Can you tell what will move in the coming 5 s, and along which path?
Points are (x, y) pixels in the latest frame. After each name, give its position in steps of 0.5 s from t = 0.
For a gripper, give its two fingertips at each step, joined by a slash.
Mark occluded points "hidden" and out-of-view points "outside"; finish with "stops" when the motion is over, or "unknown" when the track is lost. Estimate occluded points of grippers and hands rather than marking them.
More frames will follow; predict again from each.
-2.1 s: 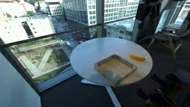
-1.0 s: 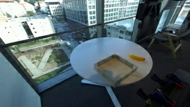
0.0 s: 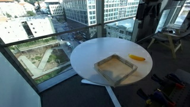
gripper: (151, 26)/(141, 29) (151, 26)/(141, 29) (151, 26)/(141, 29) (151, 26)/(141, 29) (150, 26)/(139, 29) (145, 24)/(135, 26) (145, 24)/(135, 26) (146, 23)/(136, 25) (147, 23)/(138, 25) (150, 23)/(141, 24) (152, 23)/(144, 25)

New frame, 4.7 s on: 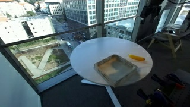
gripper: (151, 23)/(142, 25) (153, 23)/(145, 24) (154, 23)/(147, 24) (153, 21)/(147, 23) (152, 21)/(147, 22) (150, 23)/(146, 25) (147, 26)/(142, 28) (143, 30)/(139, 32) (142, 33)/(138, 36) (141, 37)/(138, 40) (141, 40)/(137, 43)

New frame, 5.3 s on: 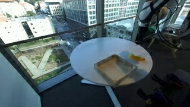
gripper: (141, 41)/(137, 44) (141, 41)/(137, 44) (141, 41)/(137, 44) (139, 43)/(135, 46) (139, 44)/(135, 47) (140, 46)/(136, 49) (139, 48)/(136, 51) (138, 49)/(135, 53) (138, 51)/(135, 54) stops

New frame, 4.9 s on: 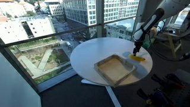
yellow banana: (137, 58) (137, 58) (137, 58) (137, 58) (137, 58) (137, 58) (137, 58) (137, 58) (138, 57) (138, 55) (139, 52)
gripper: (138, 52)/(135, 56) (137, 52)/(134, 56) (137, 54)/(134, 57) (137, 54)/(134, 58) (137, 55)/(134, 59) (137, 55)/(134, 59) (136, 57)/(135, 59) (136, 57)/(135, 59) (136, 56)/(135, 58) (137, 54)/(136, 56) (138, 51)/(136, 53)

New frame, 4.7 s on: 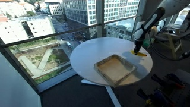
yellow banana: (139, 54) (139, 51) (139, 49) (137, 49) (135, 50) (133, 50) (131, 51) (130, 52) (130, 52) stops
gripper: (137, 53)/(136, 55) (138, 51)/(136, 52) (138, 49)/(136, 50) (135, 49)/(133, 50) (133, 49)/(131, 51) (132, 49)/(130, 51) (130, 50)/(128, 52) (128, 51)/(126, 53) (128, 51)/(127, 53) (128, 51)/(127, 53) (127, 52)/(125, 53)

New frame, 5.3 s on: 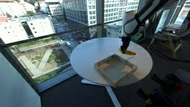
yellow banana: (127, 52) (125, 53) (123, 53) (121, 54) (120, 55) (119, 56) (119, 58) (118, 59) (118, 60) (118, 61) (118, 62)
gripper: (125, 51)/(124, 53) (124, 52)/(122, 54) (122, 52)/(120, 54) (119, 53)/(117, 54) (118, 53)/(115, 55) (118, 55)/(115, 57) (117, 56)/(115, 57) (117, 58)/(114, 60) (116, 59)/(114, 61) (117, 60)/(114, 62) (117, 61)/(114, 63)

